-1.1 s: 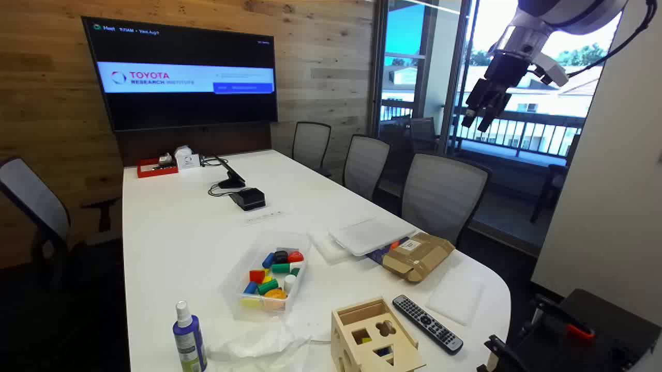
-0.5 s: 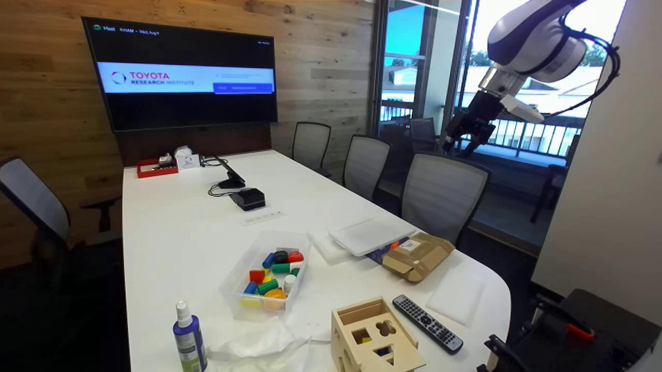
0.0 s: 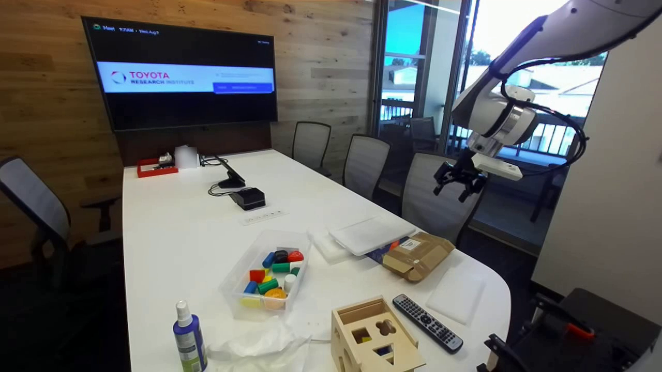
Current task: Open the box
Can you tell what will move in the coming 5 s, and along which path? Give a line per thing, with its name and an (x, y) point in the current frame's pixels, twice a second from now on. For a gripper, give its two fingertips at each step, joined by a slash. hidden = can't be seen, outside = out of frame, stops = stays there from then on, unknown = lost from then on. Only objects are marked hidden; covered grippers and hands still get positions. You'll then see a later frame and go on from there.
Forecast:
gripper: (460, 201)/(437, 195) (463, 236)/(440, 225) (456, 257)/(436, 243) (449, 262)/(430, 247) (443, 264)/(427, 251) (440, 261)/(433, 254) (435, 246)/(434, 245) (429, 226)/(428, 226) (417, 215)/(415, 215) (408, 214)/(407, 213) (400, 221)/(394, 217)

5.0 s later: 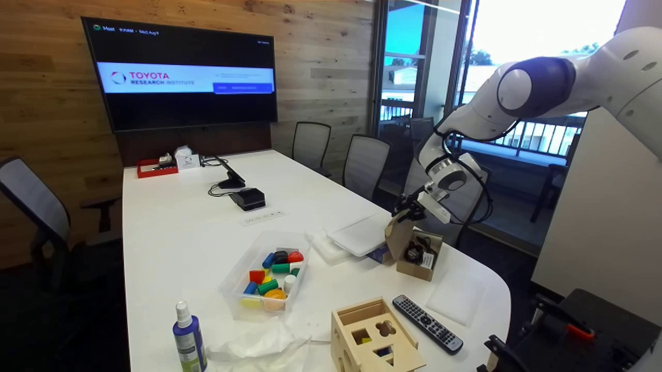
gripper: (400, 221)/(394, 217) (402, 230)/(388, 219) (397, 235)/(382, 223) (393, 242)/(377, 233) (392, 244)/(375, 236) (391, 244)/(374, 237) (392, 243)/(374, 236) (391, 234)/(374, 226) (393, 213)/(376, 206) (400, 201)/(383, 194) (420, 198)/(401, 193)

